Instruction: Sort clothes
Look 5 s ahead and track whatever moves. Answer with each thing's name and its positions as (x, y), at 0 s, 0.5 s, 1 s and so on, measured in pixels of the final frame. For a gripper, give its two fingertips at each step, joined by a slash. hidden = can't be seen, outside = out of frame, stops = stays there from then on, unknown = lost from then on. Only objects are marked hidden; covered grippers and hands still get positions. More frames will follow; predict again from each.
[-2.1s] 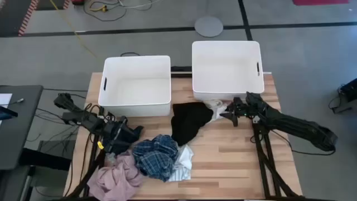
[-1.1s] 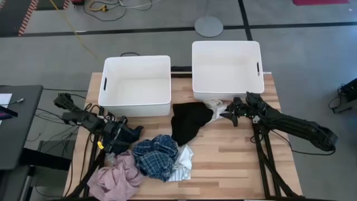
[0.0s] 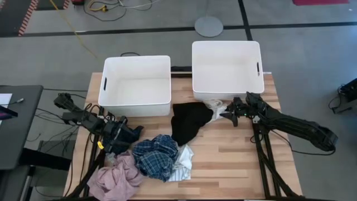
robot's left gripper: (136, 136)/(132, 145) (136, 136)/(132, 145) (136, 136)/(132, 145) (136, 136)/(132, 145) (136, 136)/(132, 145) (136, 136)/(132, 145) (135, 136)/(131, 144) (133, 133)/(129, 142) (130, 130)/(124, 139) (110, 117)/(104, 127) (110, 112)/(105, 125)

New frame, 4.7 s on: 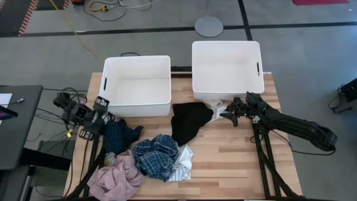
blue plaid shirt: (156, 157) (156, 157) (156, 157) (156, 157) (156, 157) (156, 157) (156, 157) (157, 158) (159, 159) (163, 159) (165, 159)
striped sock: (178, 174) (178, 174) (178, 174) (178, 174) (178, 174) (178, 174) (178, 174) (178, 174) (180, 174) (184, 174) (186, 174)
robot's left gripper: (105, 111)/(100, 123) (120, 118)/(114, 131) (145, 133)/(139, 148) (152, 146)/(145, 162) (160, 141)/(156, 157) (166, 142)/(161, 158) (157, 150)/(150, 164) (155, 152)/(149, 166) (158, 156)/(152, 169) (159, 159)/(155, 168) (159, 163)/(158, 166)

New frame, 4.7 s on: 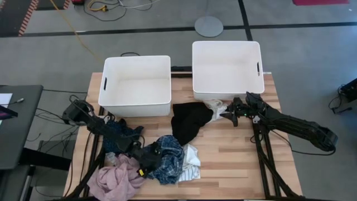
robot's left gripper: (159, 162)/(157, 166) (160, 163)/(159, 166) (161, 162)/(160, 165) (160, 158)/(159, 161) (159, 158)/(158, 161) (159, 158)/(157, 161) (159, 158)/(157, 161) (159, 158)/(157, 161) (161, 158)/(160, 162) stops
robot's right gripper: (219, 115)/(220, 110) (219, 115)/(220, 110) (219, 114)/(220, 109) (219, 106)/(219, 102) (218, 122)/(219, 118) (219, 124)/(222, 120) (218, 123)/(220, 119) (216, 127)/(218, 120) (206, 150)/(204, 139) (180, 160)/(178, 144) (166, 160)/(165, 146)

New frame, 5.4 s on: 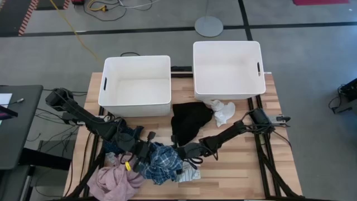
blue plaid shirt: (161, 163) (160, 163) (160, 163) (159, 162) (154, 160) (149, 156) (146, 141) (138, 105) (140, 77) (148, 78) (147, 85)
robot's left gripper: (163, 157)/(161, 160) (163, 158)/(161, 161) (162, 157)/(160, 161) (161, 157)/(159, 160) (158, 154)/(156, 158) (151, 147)/(149, 151) (149, 129)/(148, 133) (140, 93)/(141, 98) (137, 66)/(140, 70) (140, 65)/(142, 71) (139, 76)/(142, 83)
robot's right gripper: (160, 159)/(159, 154) (158, 155)/(158, 155) (157, 156)/(157, 156) (157, 156)/(157, 155) (152, 155)/(152, 155) (145, 149)/(145, 149) (136, 132)/(136, 132) (133, 101)/(133, 101) (141, 73)/(142, 73) (155, 76)/(155, 75) (159, 88)/(159, 87)

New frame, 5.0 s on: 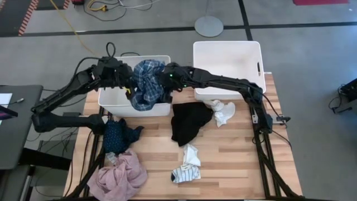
robot's left gripper: (139, 76)/(142, 83) (130, 77)/(134, 84) (128, 79)/(132, 87) (133, 84)/(135, 91) (139, 85)/(140, 86) (129, 69)/(130, 71) (131, 79)/(133, 83) (130, 86)/(133, 96) (137, 91)/(138, 100) (133, 101)/(132, 111) (130, 109)/(125, 120)
robot's right gripper: (159, 88)/(159, 87) (157, 89)/(158, 87) (155, 92)/(156, 86) (150, 96)/(150, 91) (147, 89)/(147, 89) (149, 73)/(149, 73) (150, 83)/(151, 81) (152, 95)/(154, 84) (147, 98)/(147, 87) (153, 120)/(150, 109) (163, 138)/(158, 126)

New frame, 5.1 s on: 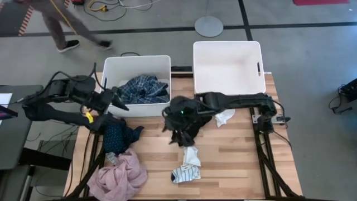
striped sock: (186, 174) (186, 174) (186, 174) (186, 174) (186, 174) (187, 173) (189, 173) (189, 171) (181, 165) (175, 161) (173, 159)
robot's left gripper: (129, 111)/(125, 123) (138, 129)/(132, 140) (146, 151)/(139, 163) (161, 164)/(156, 176) (172, 170)/(168, 181) (177, 175)/(173, 186) (180, 176)/(176, 185) (180, 173)/(180, 173) (177, 165)/(177, 165) (173, 157)/(173, 157) (171, 157)/(171, 157)
robot's right gripper: (169, 145)/(163, 133) (188, 163)/(183, 150) (197, 173)/(193, 160) (200, 178)/(196, 164) (200, 181)/(197, 167) (200, 180)/(197, 166) (202, 180)/(200, 166) (204, 183)/(203, 169) (204, 186)/(204, 171) (190, 185)/(191, 170) (178, 167)/(181, 153)

